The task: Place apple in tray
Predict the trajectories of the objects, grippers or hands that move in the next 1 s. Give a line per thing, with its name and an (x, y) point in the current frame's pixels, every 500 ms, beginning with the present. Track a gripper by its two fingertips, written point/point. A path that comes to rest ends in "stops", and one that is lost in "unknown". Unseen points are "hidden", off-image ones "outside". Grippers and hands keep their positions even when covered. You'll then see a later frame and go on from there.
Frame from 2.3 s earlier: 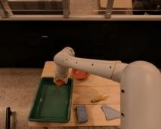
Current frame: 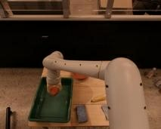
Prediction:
red apple: (54, 90) (55, 93) (56, 94)
robot's right gripper: (53, 90)/(52, 90) (55, 93)/(53, 93) (61, 93)/(47, 95)

